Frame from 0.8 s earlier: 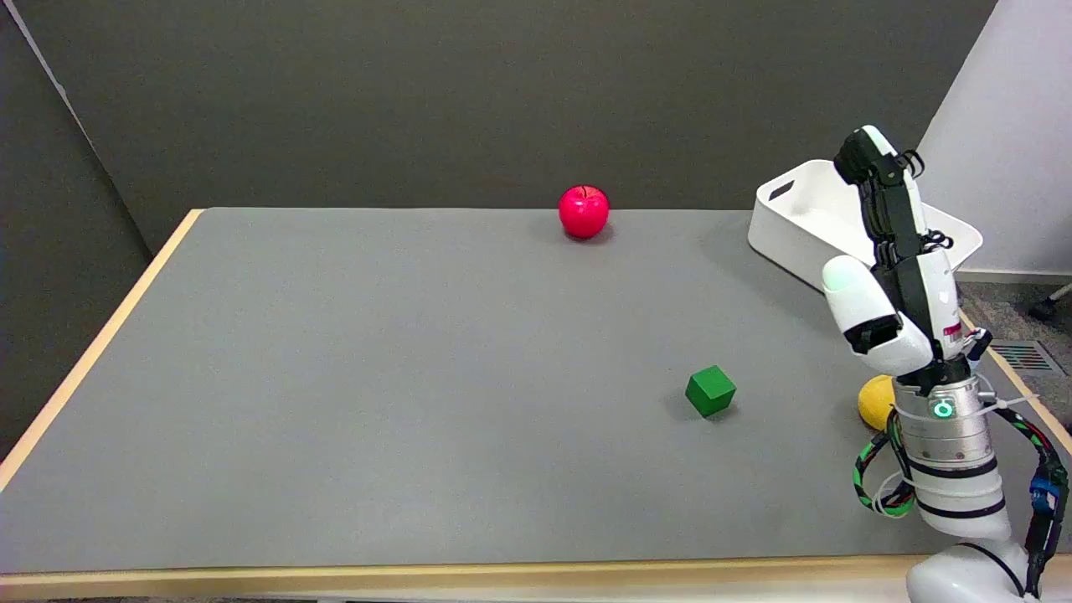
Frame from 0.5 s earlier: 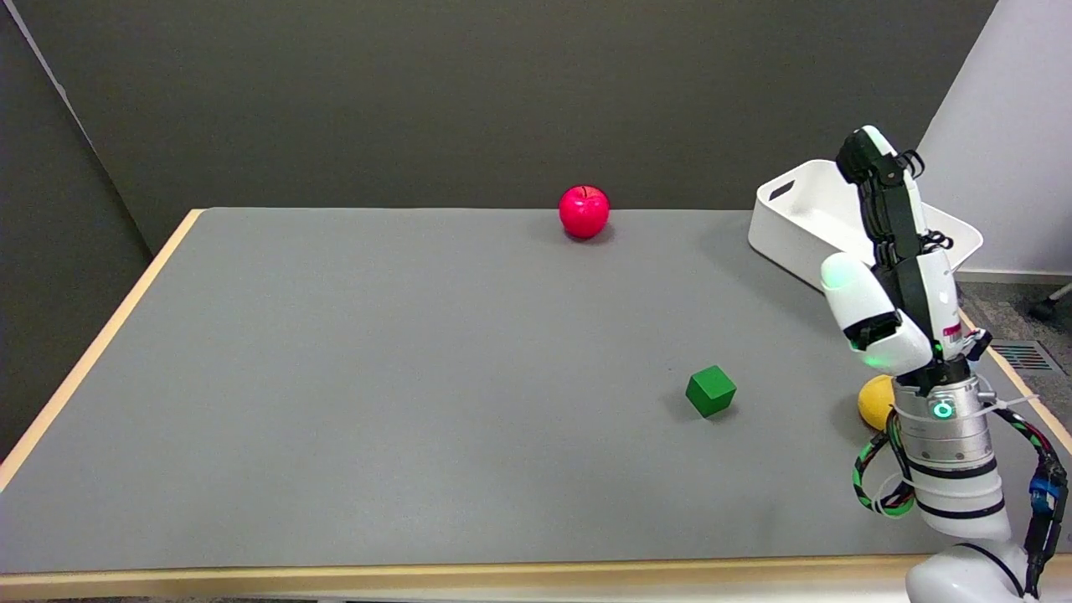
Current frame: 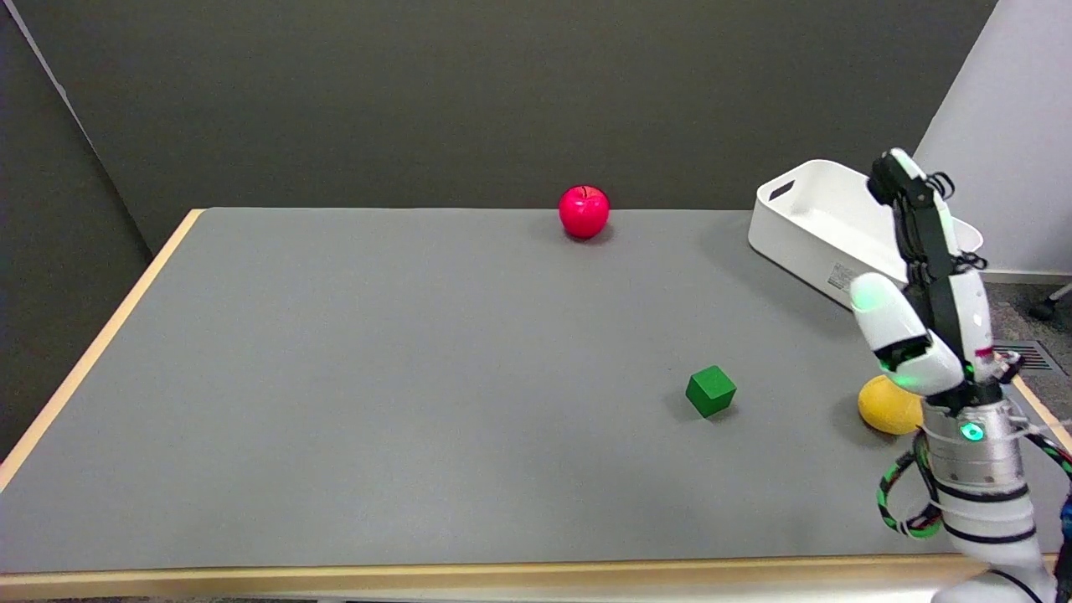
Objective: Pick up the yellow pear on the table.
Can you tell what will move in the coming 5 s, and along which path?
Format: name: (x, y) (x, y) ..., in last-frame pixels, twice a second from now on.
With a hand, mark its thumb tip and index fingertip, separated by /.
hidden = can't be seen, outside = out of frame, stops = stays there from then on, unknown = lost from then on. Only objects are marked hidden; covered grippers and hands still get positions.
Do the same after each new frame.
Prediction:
five-fingered robot hand: (863, 285)/(881, 164) (928, 342)/(956, 245) (1003, 379)/(1057, 295) (992, 380)/(1030, 312) (955, 377)/(985, 327) (961, 367)/(967, 342) (936, 363)/(956, 337) (958, 358)/(961, 328) (953, 357)/(959, 325) (939, 355)/(947, 321) (913, 355)/(922, 318)

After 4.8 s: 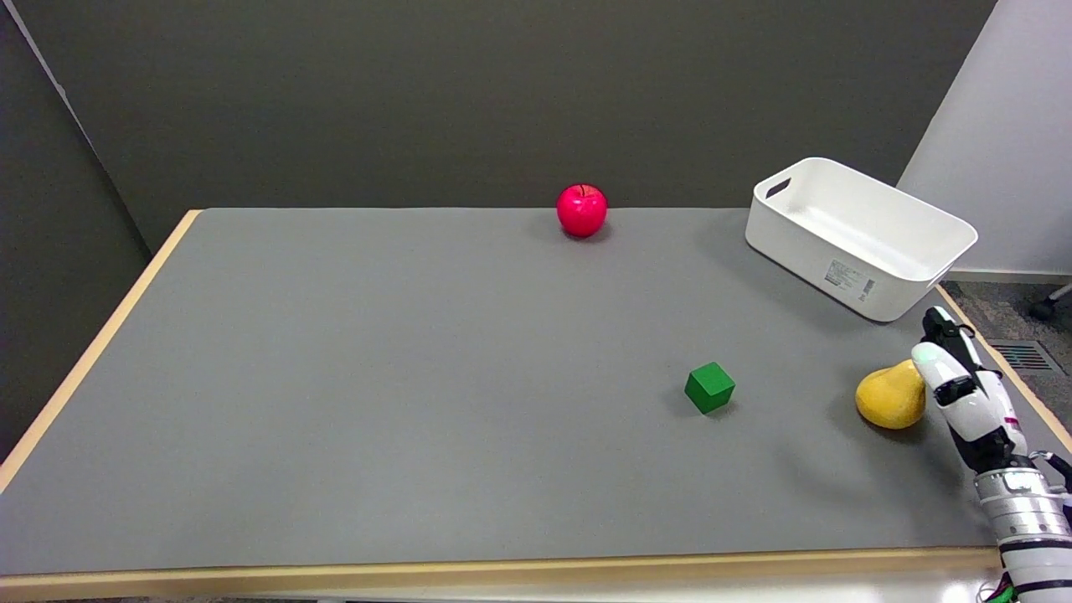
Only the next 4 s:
yellow pear: (893, 395) (884, 398) (876, 400) (870, 399) (870, 397) (872, 396) (872, 396) (874, 394) (878, 386)
five-fingered robot hand: (923, 352)/(931, 317) (899, 360)/(909, 321) (874, 368)/(886, 325) (855, 379)/(876, 325) (846, 384)/(865, 324) (848, 386)/(864, 323) (845, 380)/(853, 332) (831, 379)/(847, 349) (835, 369)/(849, 350)

